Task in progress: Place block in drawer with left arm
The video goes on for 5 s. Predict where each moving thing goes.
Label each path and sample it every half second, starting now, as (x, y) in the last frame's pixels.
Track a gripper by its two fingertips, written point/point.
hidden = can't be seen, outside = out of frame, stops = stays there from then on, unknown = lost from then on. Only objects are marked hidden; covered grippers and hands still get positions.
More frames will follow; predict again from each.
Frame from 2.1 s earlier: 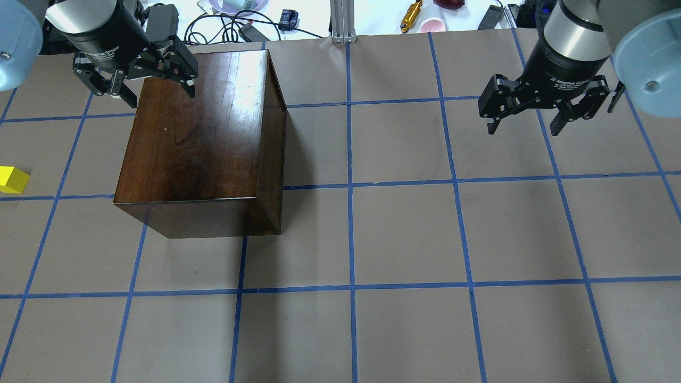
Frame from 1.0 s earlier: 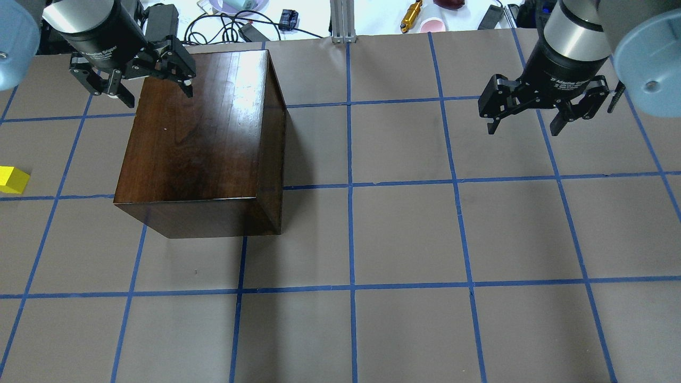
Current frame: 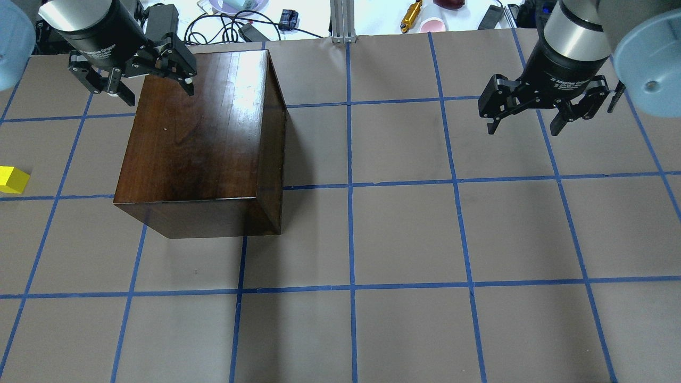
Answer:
robot's left gripper: (137, 101)/(191, 91) (135, 101)/(189, 91) (118, 101)/(171, 92) (86, 108)/(133, 105) (55, 118)/(97, 118) (61, 127)/(96, 123) (90, 138)/(117, 131) (107, 146)/(132, 136) (116, 155)/(140, 144) stops

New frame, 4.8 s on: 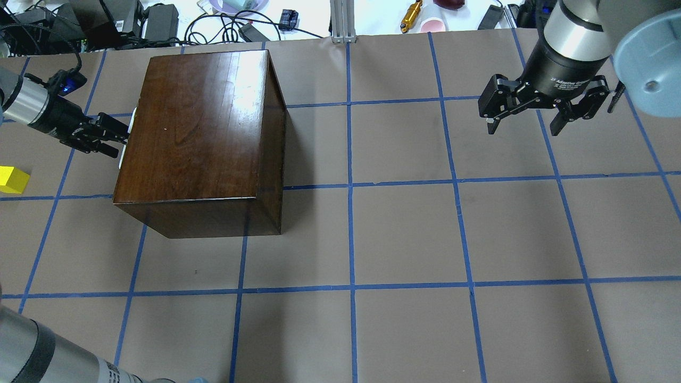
wooden drawer with metal handle: (183, 140) (179, 140) (168, 142) (157, 143) (150, 144) (143, 145) (137, 145) stops
robot's left gripper: (120, 155)/(140, 147) (115, 152)/(135, 145) (103, 153)/(125, 147) (90, 156)/(111, 152) (79, 157)/(102, 153) (71, 157)/(95, 154) (63, 156)/(89, 153) (57, 156)/(83, 154) (55, 156)/(82, 155) (50, 155)/(82, 151) (32, 144)/(66, 140)

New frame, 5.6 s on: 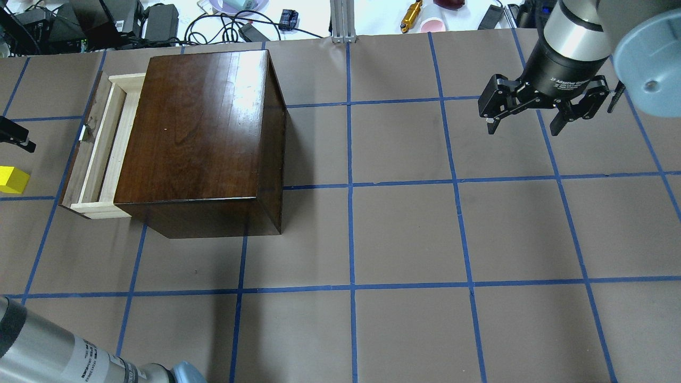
yellow block: (13, 180) (13, 180) (13, 180) (12, 180) (12, 180) (8, 176) (2, 162) (13, 143) (53, 123) (81, 115) (96, 120)
robot's left gripper: outside/(33, 150) outside/(19, 160) outside/(17, 171) outside/(23, 179) outside/(22, 180) outside/(11, 174) outside/(2, 161) outside/(19, 138) (39, 120)/(63, 119) (84, 112)/(108, 110) (99, 121)/(122, 119)

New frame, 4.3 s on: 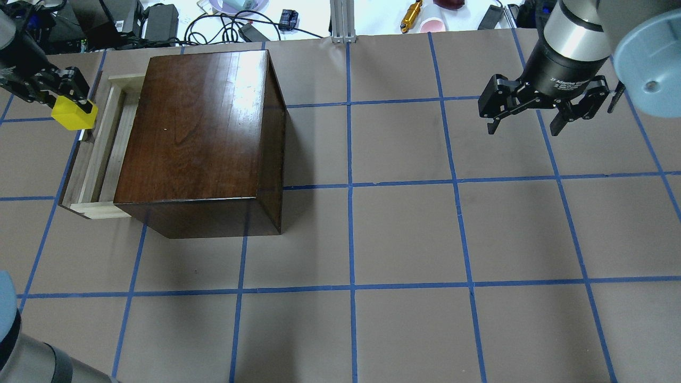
yellow block: (75, 113) (89, 118) (103, 122) (115, 133) (121, 140) stops
robot's left gripper: (64, 112)/(88, 110) (96, 118)/(120, 116) (100, 123)/(123, 121) (86, 121)/(125, 117) (70, 111)/(114, 107) (32, 107)/(86, 100) (18, 114)/(76, 105) (93, 110)/(150, 103) (135, 119)/(191, 113) (139, 118)/(195, 113) (142, 110)/(197, 105)

